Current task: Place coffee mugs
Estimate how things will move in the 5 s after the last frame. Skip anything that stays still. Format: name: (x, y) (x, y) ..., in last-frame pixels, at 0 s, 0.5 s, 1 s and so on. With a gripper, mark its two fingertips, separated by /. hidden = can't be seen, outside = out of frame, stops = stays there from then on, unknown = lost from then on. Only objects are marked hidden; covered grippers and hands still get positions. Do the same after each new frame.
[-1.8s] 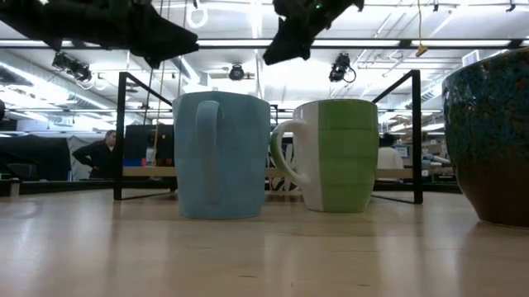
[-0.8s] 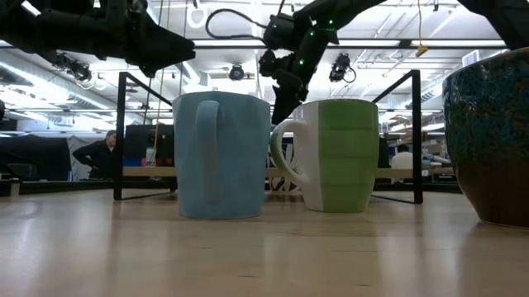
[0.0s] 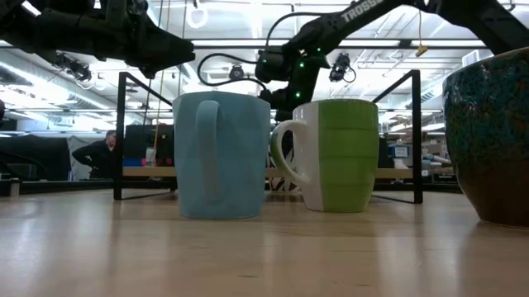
white mug with dark pattern: (283, 167) (283, 165) (283, 161) (281, 146) (279, 130) (275, 127) (275, 133) (277, 136) stops
robot's right gripper: (281, 156)/(282, 154) (282, 156)/(282, 156) (285, 152)/(285, 151) (280, 124)/(280, 124) (277, 112)/(277, 112) (273, 106)/(273, 107) (279, 117)/(278, 117) (283, 120)/(282, 121) stops

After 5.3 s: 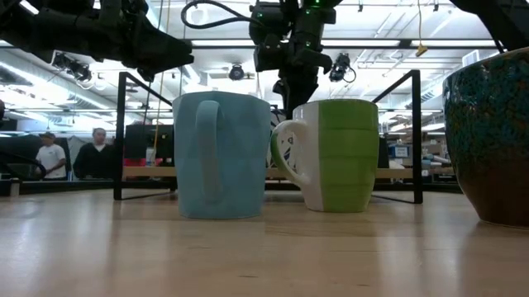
white mug with dark pattern: (278, 138) (278, 138) (278, 138) (278, 138) (282, 138) (287, 138) (293, 138) stops
robot's left gripper: (195, 59)/(193, 50) (195, 58)/(193, 49) (195, 56)/(193, 48) (195, 54)/(193, 46) (195, 53)/(193, 45) (195, 54)/(193, 46) (195, 54)/(193, 46) (195, 54)/(193, 46) (196, 50)/(194, 41) (196, 45)/(194, 36) (196, 44)/(194, 35)
robot's right gripper: (289, 122)/(287, 123) (291, 119)/(289, 120) (273, 98)/(272, 98) (242, 100)/(242, 101) (243, 119)/(243, 120) (251, 126)/(252, 127) (253, 127)/(253, 127) (265, 80)/(265, 81) (255, 75)/(255, 76) (246, 92)/(247, 93) (239, 121)/(241, 122)

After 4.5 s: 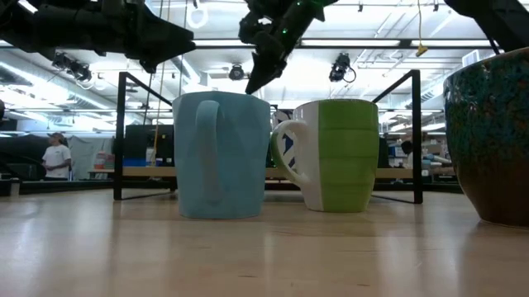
robot's left gripper: (196, 45)/(194, 36) (196, 44)/(194, 35) (196, 42)/(194, 34) (196, 43)/(194, 34) (196, 43)/(194, 34) (196, 43)/(194, 34) (196, 43)/(194, 34) (197, 40)/(195, 29) (193, 41)/(192, 30) (170, 9)/outside outside
robot's right gripper: (246, 92)/(247, 93) (239, 121)/(241, 122) (239, 126)/(240, 125) (245, 125)/(247, 122) (244, 102)/(245, 102) (250, 105)/(251, 107) (248, 104)/(249, 106) (242, 107)/(244, 109) (252, 88)/(253, 90) (263, 43)/(263, 45) (289, 20)/(289, 21)

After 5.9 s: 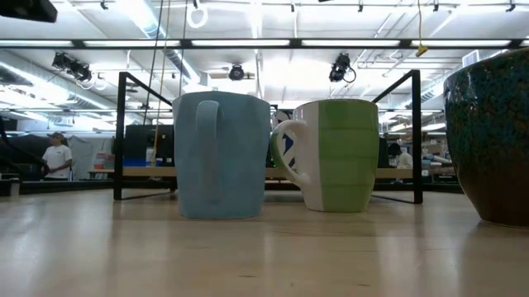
robot's right gripper: outside/(318, 0) (321, 7)/(320, 9) outside outside outside outside outside outside outside outside outside

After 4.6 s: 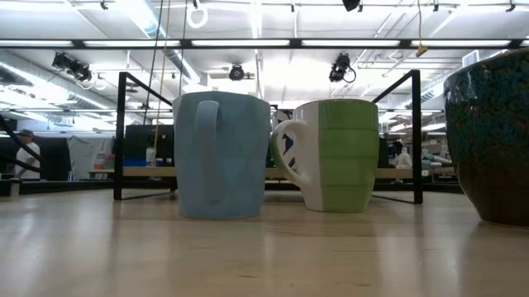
purple and white mug: hidden hidden hidden hidden hidden hidden hidden hidden hidden (1, 54) (34, 43)
robot's left gripper: outside outside outside outside outside outside outside outside outside outside (38, 37)/(38, 37)

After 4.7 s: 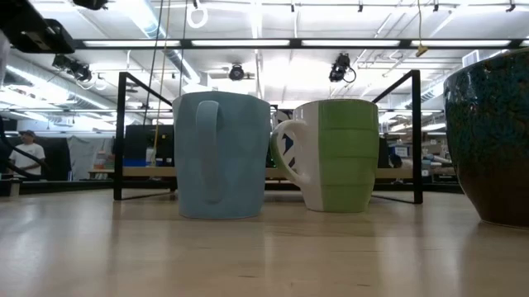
purple and white mug: (1, 54) (56, 36) (100, 58) (144, 79) (180, 104) (190, 131) (182, 131) (178, 130) stops
robot's left gripper: outside (90, 29)/(90, 29) (154, 39)/(154, 39) (184, 70)/(184, 70) (191, 89)/(191, 89) (201, 115)/(201, 115) (189, 120)/(189, 120) (185, 119)/(185, 119) (184, 119)/(184, 119) (186, 120)/(182, 117) (188, 110)/(182, 107)

